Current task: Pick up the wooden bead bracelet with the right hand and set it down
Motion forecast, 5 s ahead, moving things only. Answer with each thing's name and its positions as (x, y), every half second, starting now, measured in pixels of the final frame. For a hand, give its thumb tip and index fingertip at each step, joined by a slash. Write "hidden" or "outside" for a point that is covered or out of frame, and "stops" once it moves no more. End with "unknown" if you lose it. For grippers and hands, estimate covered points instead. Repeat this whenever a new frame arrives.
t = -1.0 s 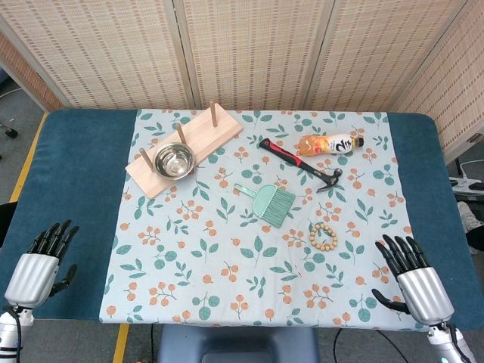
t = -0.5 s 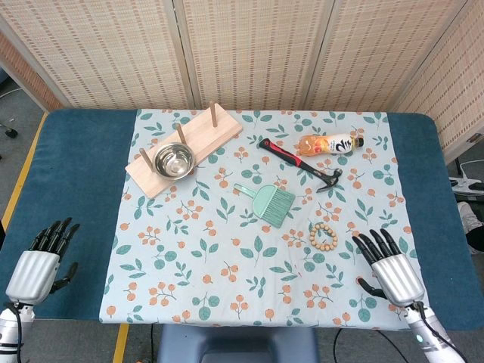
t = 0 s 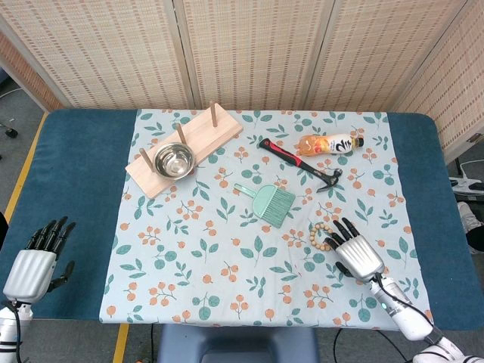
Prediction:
wooden bead bracelet: (324, 237) (324, 237) (325, 240) (319, 237) (308, 238) (299, 233) (293, 235) (288, 241) (288, 242) (298, 237) (300, 237)
right robot hand: (337, 263)/(326, 239) (334, 256)/(324, 237) (327, 250)/(321, 239) (324, 247)/(319, 235) (314, 242)/(308, 237) (303, 241)/(297, 234) (297, 252)/(287, 238) (289, 260)/(281, 243) (289, 260)/(281, 242) (298, 255)/(293, 236) (300, 256)/(295, 236)

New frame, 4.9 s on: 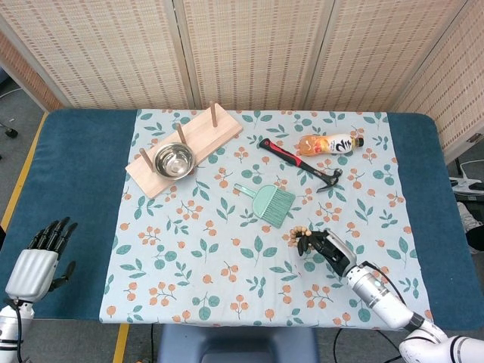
wooden bead bracelet: (301, 237) (297, 240) (299, 244) (298, 244) (298, 245) (303, 236) (313, 228) (319, 226) (323, 246) stops
right robot hand: (300, 255)/(296, 235) (297, 261)/(291, 240) (298, 263)/(292, 241) (299, 263)/(291, 242) (299, 263)/(291, 243) (303, 254)/(296, 229) (313, 236)/(307, 220) (319, 228)/(314, 220) (327, 250)/(319, 234) (337, 256)/(334, 219) (377, 277)/(386, 231)

